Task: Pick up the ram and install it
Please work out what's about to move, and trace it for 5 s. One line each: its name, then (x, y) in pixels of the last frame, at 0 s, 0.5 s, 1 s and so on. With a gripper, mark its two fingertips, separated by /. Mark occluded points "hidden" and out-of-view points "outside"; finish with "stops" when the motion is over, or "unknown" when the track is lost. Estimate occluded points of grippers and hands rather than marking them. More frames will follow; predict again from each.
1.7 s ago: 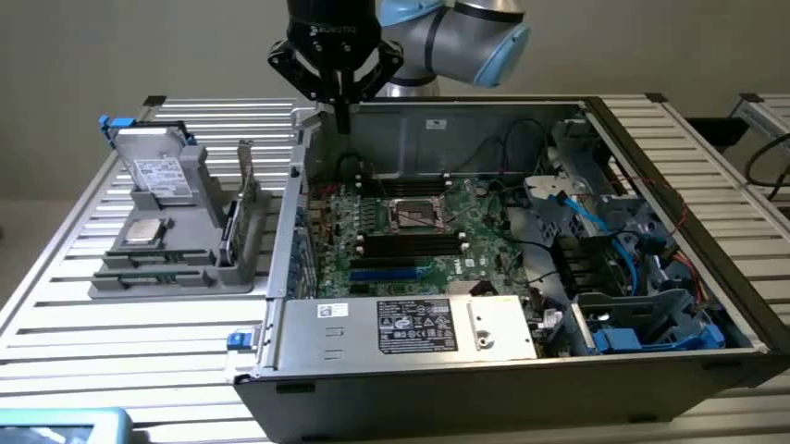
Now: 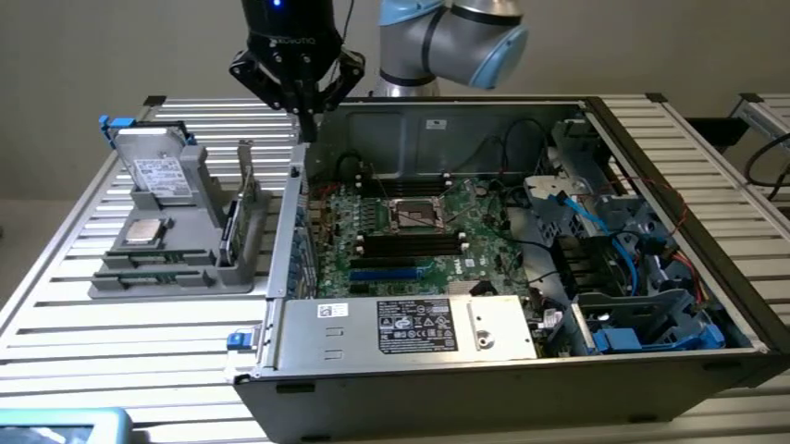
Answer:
gripper: (311, 136)/(310, 136) (290, 141)/(290, 141) (270, 146)/(270, 146) (250, 151)/(250, 151) (231, 157)/(230, 157) (221, 163)/(221, 163) (210, 167)/(210, 167) (191, 172)/(191, 172) (172, 177)/(172, 177) (154, 181)/(153, 181) (140, 185)/(139, 185)

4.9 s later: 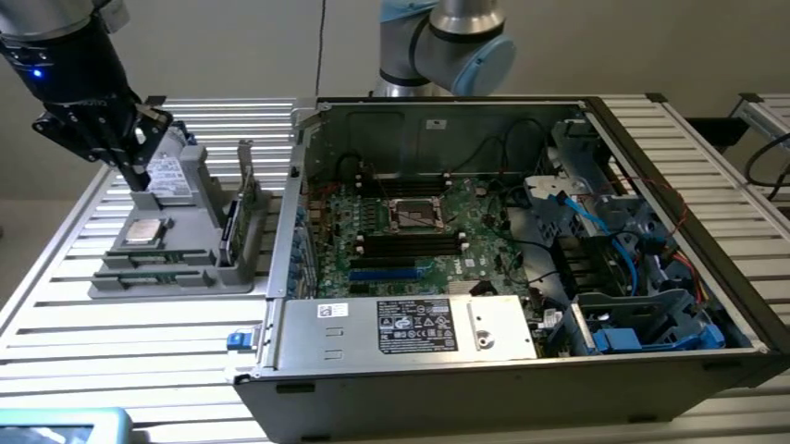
gripper: (142, 185)/(141, 185) (135, 188)/(134, 188) (131, 193)/(131, 193) stops

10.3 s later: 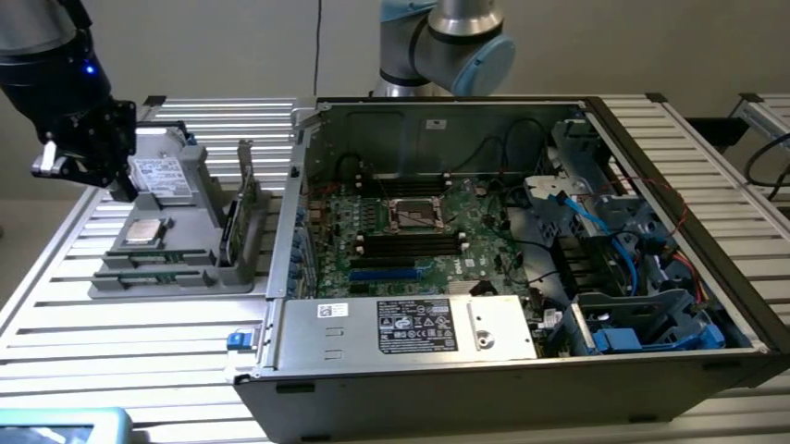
gripper: (126, 198)/(126, 198) (126, 199)/(125, 199) (125, 199)/(125, 199) (125, 198)/(124, 200) (128, 195)/(119, 209) (127, 199)/(117, 216) (130, 205)/(120, 222) (132, 210)/(122, 226) (135, 212)/(126, 228) (139, 217)/(129, 233) (140, 227)/(131, 243)

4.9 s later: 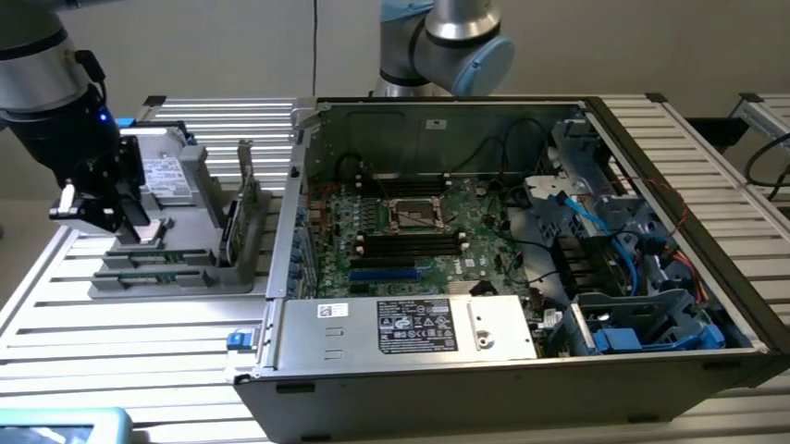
gripper: (140, 225)/(131, 241) (141, 232)/(132, 249) (145, 236)/(136, 253) (148, 241)/(139, 258) (151, 246)/(143, 262) (154, 250)/(147, 267) (157, 254)/(149, 271) (159, 258)/(151, 275) (161, 262)/(154, 278) stops

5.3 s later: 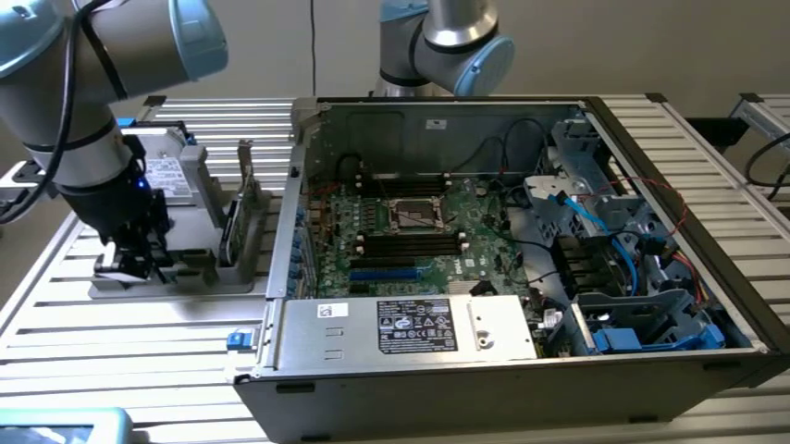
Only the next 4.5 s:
green RAM stick: (148, 277) (148, 276) (147, 274) (138, 263) (131, 252) (125, 241) (124, 228) (126, 215) (131, 200) (137, 184)
gripper: (163, 266)/(156, 283) (164, 269)/(158, 283) (158, 271)/(157, 273) (151, 261)/(150, 263) (144, 250)/(143, 251) (138, 238)/(137, 240) (137, 225)/(136, 227) (140, 211)/(139, 213) (147, 196)/(146, 198) (155, 180)/(154, 181)

